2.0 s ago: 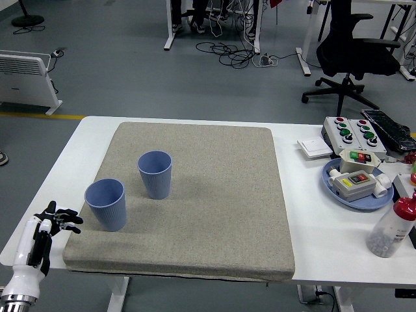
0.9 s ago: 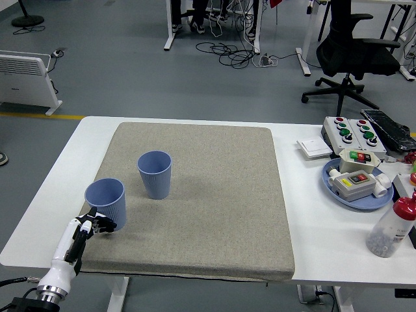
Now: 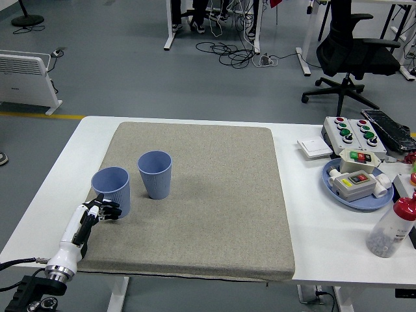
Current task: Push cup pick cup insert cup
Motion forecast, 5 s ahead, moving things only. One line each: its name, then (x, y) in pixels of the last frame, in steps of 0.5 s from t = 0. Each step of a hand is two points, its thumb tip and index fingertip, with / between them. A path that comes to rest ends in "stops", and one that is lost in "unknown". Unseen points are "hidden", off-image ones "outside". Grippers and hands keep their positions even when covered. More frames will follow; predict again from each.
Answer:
blue ribbed cup: (112, 192) (116, 186) (120, 179) (121, 177) (121, 173) (121, 168) (122, 164) stops
white and black robot hand: (101, 194)/(118, 205) (107, 186)/(124, 196) (116, 179)/(133, 189) (118, 181)/(134, 191) (116, 174)/(131, 183) (115, 167)/(130, 177) (115, 162)/(130, 173) (110, 154)/(125, 165) (108, 132)/(118, 134) (175, 158)/(167, 116) (169, 186)/(179, 142)

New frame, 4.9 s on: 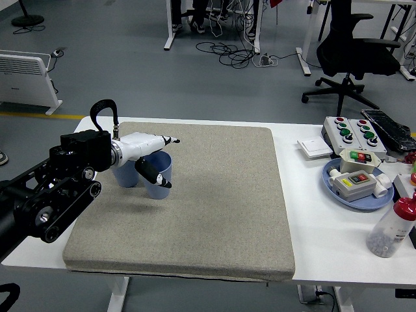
blue ribbed cup: (155, 174) (155, 174) (155, 173) (158, 162) (141, 118) (111, 120) (112, 135) (117, 138) (121, 151) (122, 158) (122, 158)
white and black robot hand: (171, 186)/(179, 141) (162, 184)/(176, 146) (160, 182)/(172, 152) (163, 169)/(174, 142) (146, 125)/(155, 96) (118, 126)/(124, 97) (119, 140)/(125, 113) (125, 143)/(129, 116) (133, 145)/(131, 110) (131, 106)/(123, 75) (53, 60)/(66, 67)

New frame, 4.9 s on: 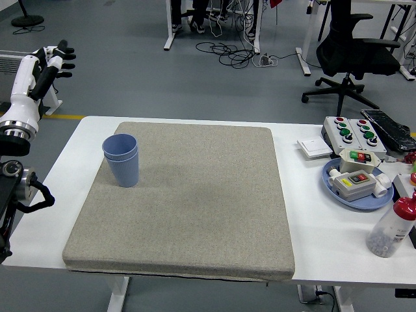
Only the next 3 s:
white and black robot hand: (64, 41)/(73, 50) (6, 138)/(34, 134) (17, 145)/(43, 141) (26, 150)/(51, 146) (30, 149)/(53, 146) stops

